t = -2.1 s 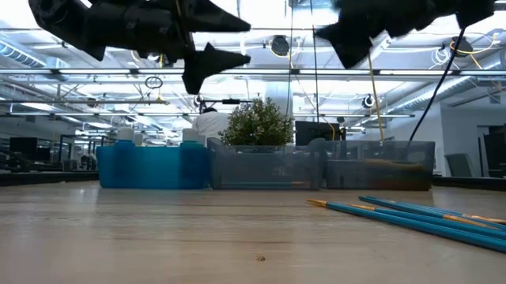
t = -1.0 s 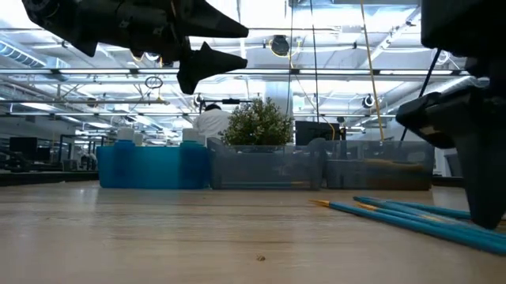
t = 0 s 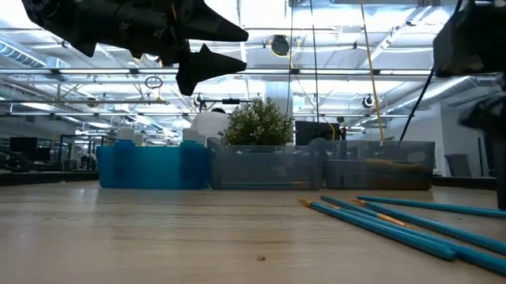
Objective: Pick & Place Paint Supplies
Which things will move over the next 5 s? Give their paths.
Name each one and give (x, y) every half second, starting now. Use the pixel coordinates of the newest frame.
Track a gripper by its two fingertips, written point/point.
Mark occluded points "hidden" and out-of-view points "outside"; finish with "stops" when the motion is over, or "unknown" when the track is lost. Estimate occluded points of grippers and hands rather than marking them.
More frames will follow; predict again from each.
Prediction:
blue flat-tipped paintbrush: (447, 208) (437, 207) (427, 207) (425, 182) (384, 127) (346, 99) (334, 96) (328, 94) (328, 93) (326, 96) (312, 78)
blue pointed paintbrush: (378, 215) (371, 215) (364, 215) (356, 214) stops
blue paintbrush: (377, 228) (378, 228) (378, 228) (356, 228) stops
robot's left gripper: (247, 63)/(248, 34) (247, 65)/(248, 37) (247, 65)/(248, 37) (247, 65)/(248, 37) (246, 64)/(247, 36) (251, 80)/(250, 53) (278, 71)/(274, 49) (276, 76)/(272, 56) (275, 71)/(273, 62) (275, 70)/(275, 69) (272, 63)/(272, 63)
robot's right gripper: outside outside outside (504, 192)/(504, 192) (433, 118)/(433, 118) (389, 106)/(389, 106) (382, 107)/(382, 107) (377, 106)/(377, 106) (376, 105)/(376, 105) (377, 105)/(377, 105) (378, 57)/(368, 64)

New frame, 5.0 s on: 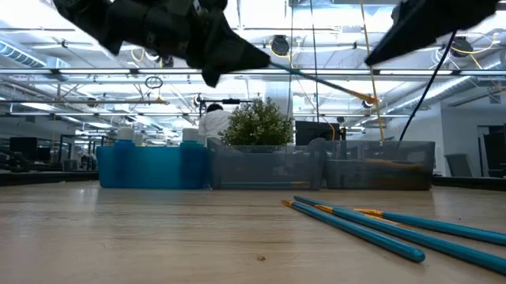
blue flat-tipped paintbrush: (312, 78) (266, 112) (274, 138) (270, 159) (266, 180) (265, 184) stops
blue paintbrush: (449, 228) (449, 228) (449, 228) (449, 228) (449, 228) (449, 228) (449, 228) (449, 228) (449, 228) (473, 215) (489, 210)
robot's left gripper: (272, 63)/(272, 63) (240, 86)/(241, 86) (249, 115)/(250, 115) (254, 126)/(256, 125) (257, 126)/(261, 123) (272, 102)/(278, 93) (271, 87)/(263, 70) (269, 82)/(260, 66) (267, 92)/(260, 78) (267, 93)/(260, 79) (266, 96)/(260, 83)
robot's right gripper: (378, 57)/(368, 64) outside/(358, 11) (354, 11)/(354, 22) outside/(349, 13) outside/(349, 13) outside/(349, 13) outside/(349, 11) outside/(323, 15) outside/(450, 186) outside (413, 151)/(399, 151)

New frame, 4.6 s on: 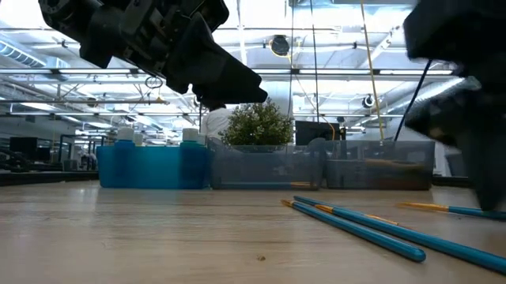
blue paintbrush: (478, 212) (491, 209) (501, 207) hidden hidden hidden hidden hidden hidden hidden hidden
blue pointed paintbrush: (356, 214) (358, 214) (365, 213) (369, 213) stops
robot's right gripper: outside/(503, 200) (422, 170)/(410, 166) (446, 207)/(444, 199) (464, 188)/(460, 184) outside outside outside outside outside outside (401, 116)/(400, 117)

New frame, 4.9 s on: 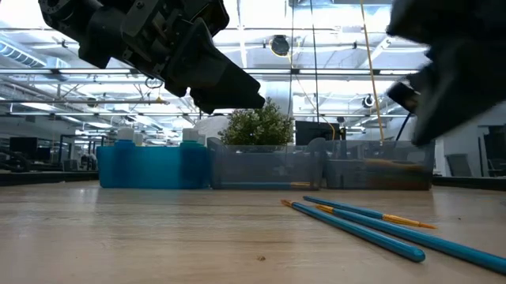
blue paintbrush: hidden hidden hidden hidden hidden (432, 131) (373, 93) (292, 47) (289, 113) (293, 132) (275, 175)
robot's right gripper: (423, 139)/(423, 139) outside/(451, 13) outside/(503, 175) outside outside (440, 119)/(440, 119) (314, 7)/(314, 7) outside (276, 75)/(276, 75) (275, 103)/(275, 103) (274, 102)/(275, 103)

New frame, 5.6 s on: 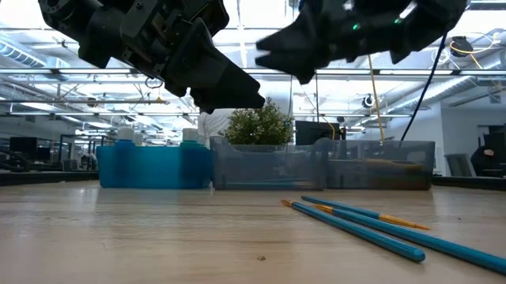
blue pointed paintbrush: (366, 213) (366, 213) (366, 213) (366, 213) (365, 210) (364, 208) (363, 206) (357, 206) (337, 198) (321, 158) (336, 129)
blue paintbrush: (353, 229) (353, 229) (352, 229) (353, 229) (353, 229) (353, 229) (353, 229) (359, 230) (383, 236) stops
robot's right gripper: (260, 51)/(260, 64) (314, 26)/(296, 49) (485, 200)/(412, 191) (446, 204)/(390, 199) (469, 185)/(422, 185) (436, 172)/(414, 170) (437, 218)/(421, 208) (430, 215)/(427, 213) (412, 209)/(412, 209) (388, 166)/(388, 166) (395, 128)/(395, 128)

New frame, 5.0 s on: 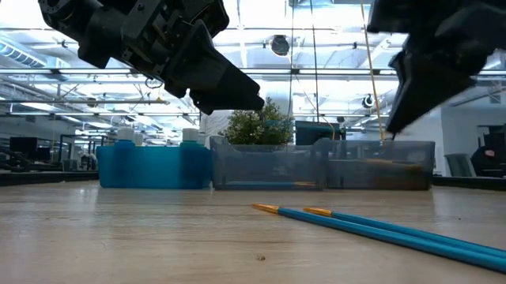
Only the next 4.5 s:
blue pointed paintbrush: (336, 129) (335, 98) (333, 67) (332, 35) (305, 63) (283, 123) (279, 146) (276, 169) (274, 183) (274, 183)
robot's right gripper: (395, 128)/(395, 128) (392, 94)/(392, 94) (370, 71)/(370, 71) (359, 61)/(359, 61) (333, 83)/(333, 83) (306, 120)/(306, 120) (308, 143)/(308, 143) (305, 138)/(305, 138) (295, 119)/(297, 123) (290, 134)/(290, 134)

